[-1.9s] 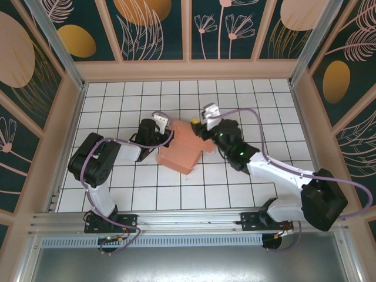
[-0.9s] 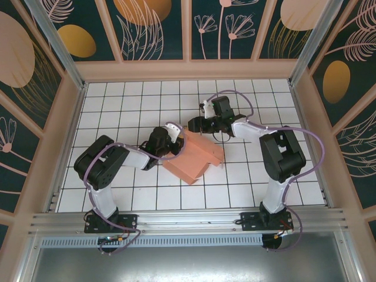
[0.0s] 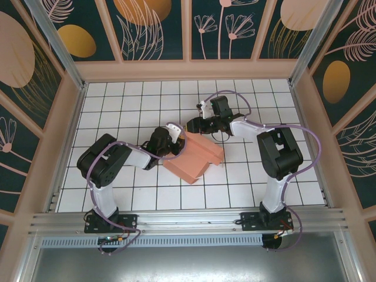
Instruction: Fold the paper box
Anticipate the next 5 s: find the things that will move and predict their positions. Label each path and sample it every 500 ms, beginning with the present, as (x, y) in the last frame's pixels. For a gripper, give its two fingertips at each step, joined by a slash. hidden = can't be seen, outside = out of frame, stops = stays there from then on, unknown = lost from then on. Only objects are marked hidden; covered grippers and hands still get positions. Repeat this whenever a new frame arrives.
pink paper box: (192, 155) (191, 155) (191, 155) (191, 155) (192, 154) (194, 144) (197, 131) (198, 123) (198, 122) (198, 124) (197, 127)
robot's left gripper: (183, 138)/(185, 139) (184, 137)/(185, 138) (183, 136)/(186, 137) (185, 135)/(185, 135) (185, 135)/(186, 135) (186, 132)/(187, 132) (188, 119)/(189, 119) (191, 119)/(191, 119) (191, 119)/(191, 119) (190, 120)/(190, 119) (188, 121)/(188, 121)
robot's right gripper: (186, 129)/(192, 129) (186, 131)/(191, 131) (185, 131)/(191, 132) (186, 131)/(191, 132) (188, 128)/(195, 130) (230, 107)/(239, 111) (242, 123)/(247, 127) (219, 122)/(222, 124) (212, 120)/(214, 122) (212, 119)/(214, 121) (212, 125)/(212, 125)

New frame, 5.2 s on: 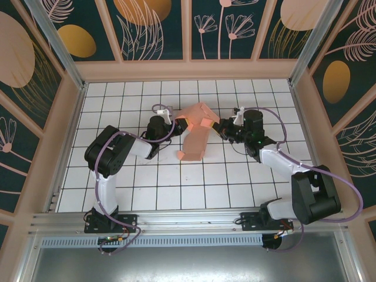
pink paper box: (197, 128) (196, 129) (197, 128) (196, 127) (197, 128) (194, 128) (190, 128) (188, 128) stops
robot's left gripper: (187, 121)/(187, 121) (186, 122)/(187, 122) (186, 122)/(187, 122) (186, 122)/(186, 121) (186, 122)/(186, 122) (183, 120)/(183, 119) (178, 120)/(178, 120) (175, 119)/(175, 119) (174, 119)/(175, 119) (174, 119)/(175, 119) (174, 123)/(174, 123)
robot's right gripper: (211, 125)/(212, 126) (211, 126)/(211, 126) (209, 124)/(212, 127) (210, 125)/(210, 125) (212, 116)/(217, 120) (211, 105)/(219, 107) (186, 102)/(193, 102) (189, 105)/(194, 105) (191, 106)/(191, 106) (191, 106)/(191, 106) (198, 101)/(207, 102)

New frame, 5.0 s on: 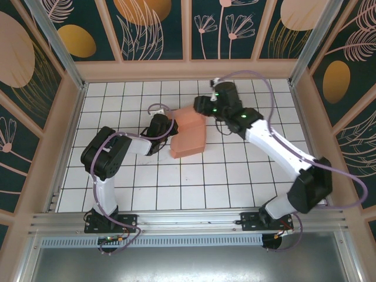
pink paper box: (188, 130) (192, 130) (190, 135) (191, 133) (193, 133) (197, 135) (196, 129) stops
robot's left gripper: (174, 123)/(174, 123) (178, 122)/(178, 122) (178, 124)/(178, 124) (178, 125)/(178, 125) (179, 124)/(180, 124) (181, 126)/(181, 126) (183, 123)/(183, 122) stops
robot's right gripper: (197, 102)/(206, 102) (214, 109)/(221, 109) (201, 119)/(206, 116) (200, 119)/(211, 115) (208, 130)/(220, 128) (213, 135)/(224, 131) (210, 125)/(220, 118) (207, 105)/(213, 102) (205, 111)/(211, 107) (203, 110)/(209, 106) (199, 112)/(204, 109)

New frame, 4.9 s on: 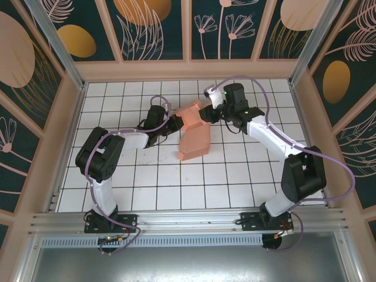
pink paper box: (193, 129) (193, 129) (194, 129) (194, 130) (194, 130) (194, 129) (194, 129) (194, 129) (194, 128) (193, 128) (183, 134)
robot's left gripper: (182, 122)/(183, 122) (182, 122)/(182, 122) (182, 123)/(182, 123) (181, 125)/(181, 125) (180, 126)/(180, 126) (180, 126)/(180, 126) (180, 126)/(180, 126) (181, 126)/(181, 126) (180, 124)/(181, 124) (182, 120)/(182, 120) (174, 113)/(174, 113)
robot's right gripper: (200, 112)/(204, 109) (199, 112)/(204, 109) (201, 112)/(204, 109) (200, 113)/(204, 111) (201, 112)/(203, 111) (203, 111)/(204, 110) (203, 111)/(204, 110) (203, 109)/(204, 109) (197, 114)/(204, 109) (192, 119)/(205, 109) (211, 105)/(227, 101)

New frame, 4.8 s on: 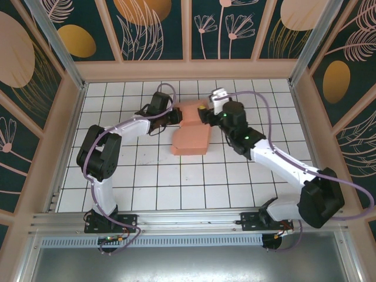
pink paper box: (192, 129) (171, 141) (162, 154) (164, 153) (170, 147) (170, 147) (172, 145) (178, 137) (183, 135) (189, 134) (195, 134)
robot's left gripper: (180, 116)/(180, 116) (162, 123)/(163, 123) (158, 140)/(158, 141) (159, 130)/(167, 135) (154, 104)/(173, 112) (111, 108)/(134, 101) (97, 154)/(114, 141) (111, 151)/(128, 140) (125, 145)/(141, 135) (162, 125)/(173, 122) (185, 117)/(196, 116)
robot's right gripper: (202, 107)/(218, 100) (211, 109)/(226, 106) (211, 113)/(226, 110) (212, 114)/(227, 111) (208, 119)/(221, 115) (190, 124)/(203, 119) (173, 134)/(185, 127) (194, 129)/(207, 125) (209, 127)/(222, 126) (214, 138)/(226, 138) (223, 138)/(235, 139)

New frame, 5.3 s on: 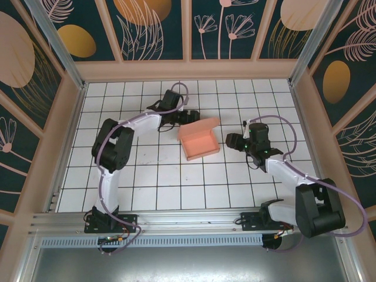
pink paper box: (199, 137) (197, 134) (192, 136) (192, 135) (192, 135) (192, 135) (192, 135) (192, 135) (192, 136) (192, 136) (190, 140)
robot's left gripper: (182, 119)/(197, 118) (141, 111)/(161, 106) (136, 112)/(156, 113) (160, 107)/(173, 116) (165, 118)/(170, 122) (168, 123)/(171, 125) (169, 123)/(173, 126) stops
robot's right gripper: (229, 138)/(240, 139) (223, 140)/(229, 141) (217, 140)/(224, 140) (220, 133)/(229, 132) stops

